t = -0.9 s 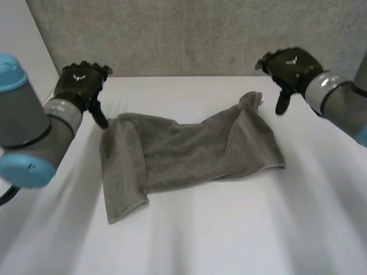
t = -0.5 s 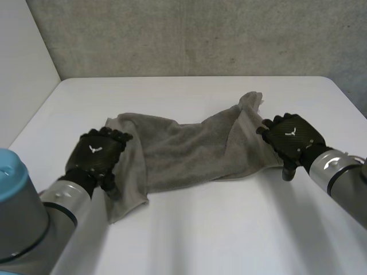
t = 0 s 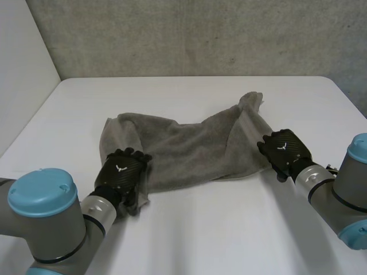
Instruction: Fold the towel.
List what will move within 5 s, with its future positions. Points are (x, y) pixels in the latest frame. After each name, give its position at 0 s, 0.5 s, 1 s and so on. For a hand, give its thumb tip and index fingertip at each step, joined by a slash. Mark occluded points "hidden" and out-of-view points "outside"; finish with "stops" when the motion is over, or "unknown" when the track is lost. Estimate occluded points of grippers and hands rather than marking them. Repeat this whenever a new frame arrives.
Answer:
gray towel: (187, 152) (196, 149) (205, 145) (209, 151) (194, 88) (181, 55) (178, 119) (197, 131) (204, 154) (199, 147) (197, 144)
left hand: (134, 213)/(150, 158) (128, 193)/(142, 145) (122, 174)/(134, 133) (112, 153)/(124, 117) outside (97, 62)/(102, 44) (103, 133)/(109, 112) (83, 139)/(97, 111) (108, 150)/(123, 128) (115, 138)/(126, 117) (113, 134)/(124, 95)
right hand: (281, 179)/(260, 147) (298, 165)/(279, 138) (314, 151)/(299, 129) (324, 132)/(304, 114) outside (268, 58)/(254, 40) (260, 142)/(241, 124) (324, 136)/(300, 117) (299, 142)/(278, 128) (287, 128)/(269, 107) (284, 122)/(265, 88)

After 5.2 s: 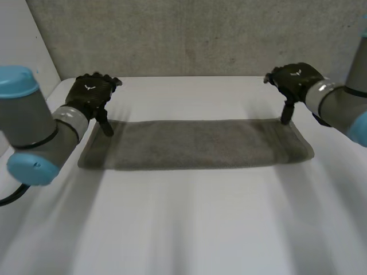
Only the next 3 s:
gray towel: (197, 144) (198, 144) (213, 147) (221, 150) (202, 150) (195, 148) (187, 154)
left hand: (110, 134)/(121, 84) (109, 152)/(121, 96) (108, 158)/(119, 102) (109, 155)/(117, 99) (115, 156)/(124, 101) (121, 154)/(131, 99) (129, 132)/(137, 74)
right hand: (284, 122)/(265, 80) (305, 154)/(288, 124) (302, 135)/(287, 114) (249, 122)/(231, 97) (200, 153)/(180, 125) (204, 153)/(186, 126) (195, 153)/(165, 121)

